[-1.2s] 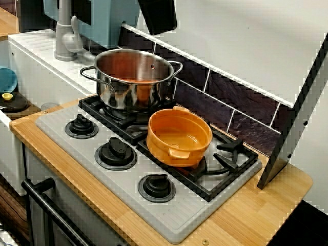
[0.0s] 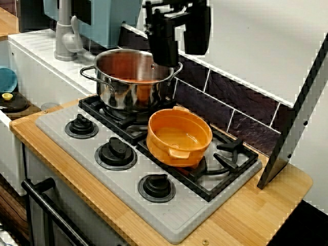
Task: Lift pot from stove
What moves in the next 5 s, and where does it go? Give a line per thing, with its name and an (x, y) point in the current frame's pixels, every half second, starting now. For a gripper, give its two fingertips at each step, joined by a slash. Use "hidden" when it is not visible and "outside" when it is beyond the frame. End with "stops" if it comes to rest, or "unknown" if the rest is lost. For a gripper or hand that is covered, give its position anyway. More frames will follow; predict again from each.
orange pot: (179, 137) (179, 137) (179, 137) (179, 137) (179, 137) (179, 137) (179, 137) (182, 136) (194, 129) (196, 112) (200, 97)
black robot gripper: (167, 66)/(196, 53) (160, 75)/(191, 64) (152, 85)/(186, 74) (144, 104)/(179, 95) (136, 123)/(173, 116) (136, 134)/(173, 127) (141, 140)/(176, 132) (146, 143)/(175, 135) (159, 139)/(171, 135) (163, 124)/(175, 119) (168, 109)/(179, 105)

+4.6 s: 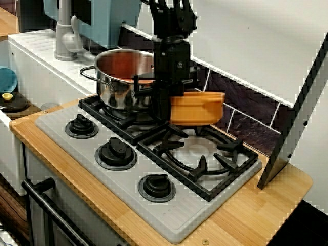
orange pot: (197, 108) (202, 92) (208, 68) (213, 45) (216, 28) (217, 14) (219, 4) (219, 1) stops
black robot gripper: (164, 120)/(175, 116) (169, 104)/(180, 100) (175, 81)/(187, 77) (180, 60)/(192, 56) (182, 46)/(193, 41) (183, 32)/(194, 27) (184, 19)/(196, 15) (185, 14)/(197, 10) (185, 13)/(197, 9) (185, 12)/(196, 7) (186, 10)/(197, 5)

